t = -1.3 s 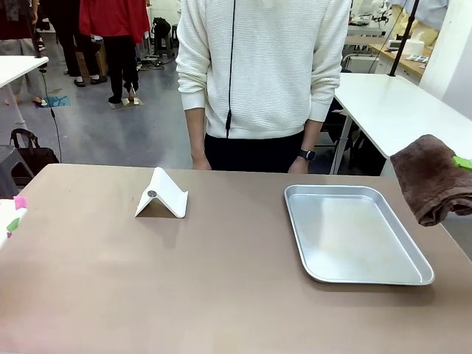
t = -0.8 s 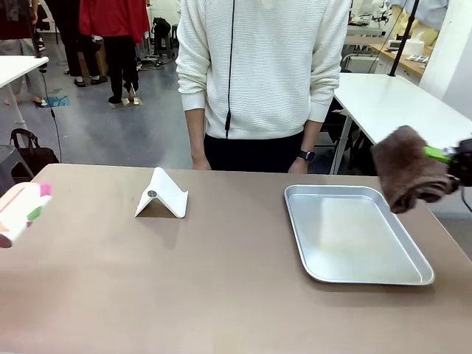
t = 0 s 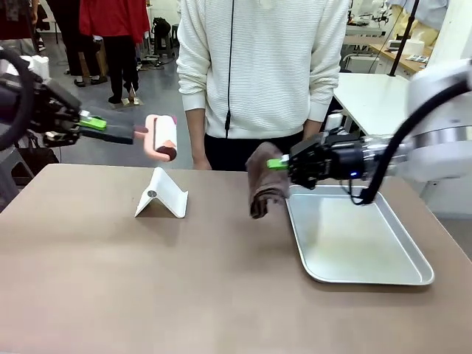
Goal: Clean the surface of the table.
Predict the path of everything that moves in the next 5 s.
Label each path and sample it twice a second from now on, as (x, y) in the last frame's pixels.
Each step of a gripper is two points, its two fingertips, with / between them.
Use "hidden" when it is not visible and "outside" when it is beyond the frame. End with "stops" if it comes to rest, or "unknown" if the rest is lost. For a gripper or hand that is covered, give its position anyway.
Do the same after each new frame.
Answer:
pink lint roller with black handle: (136, 133) (156, 150) (164, 163) (165, 165) (163, 165) (164, 169) (166, 175) (168, 178) stops
folded brown towel: (267, 178) (251, 200) (252, 216) (252, 220) stops
robot's left gripper: (106, 128)/(106, 136) (142, 153)/(139, 158) (146, 159)/(142, 164) (146, 160)/(142, 165) (148, 158)/(143, 163) (158, 156)/(152, 160) (155, 161)/(149, 164) (157, 166)/(151, 169) (159, 168)/(153, 171) (166, 161)/(140, 174) (164, 156)/(137, 170)
robot's right gripper: (267, 170)/(266, 167) (244, 197)/(243, 194) (252, 210)/(250, 208) (251, 211)/(250, 208) (251, 214)/(250, 212) (249, 215)/(248, 213) (251, 213)/(250, 210) (251, 213)/(249, 210) (251, 213)/(249, 210) (257, 220)/(249, 201) (257, 220)/(247, 198)

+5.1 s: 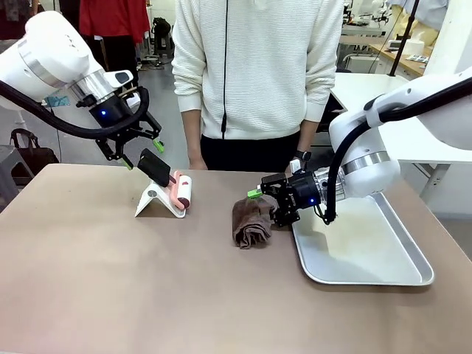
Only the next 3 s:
robot's left gripper: (163, 153)/(135, 169) (154, 149)/(127, 167) (108, 143)/(90, 168) (57, 168)/(51, 197) (46, 158)/(50, 189) (47, 153)/(53, 184) (47, 154)/(52, 185)
robot's right gripper: (258, 221)/(247, 197) (266, 211)/(245, 191) (291, 196)/(264, 177) (319, 216)/(295, 189) (371, 195)/(373, 160) (378, 203)/(381, 168) (378, 200)/(382, 165)

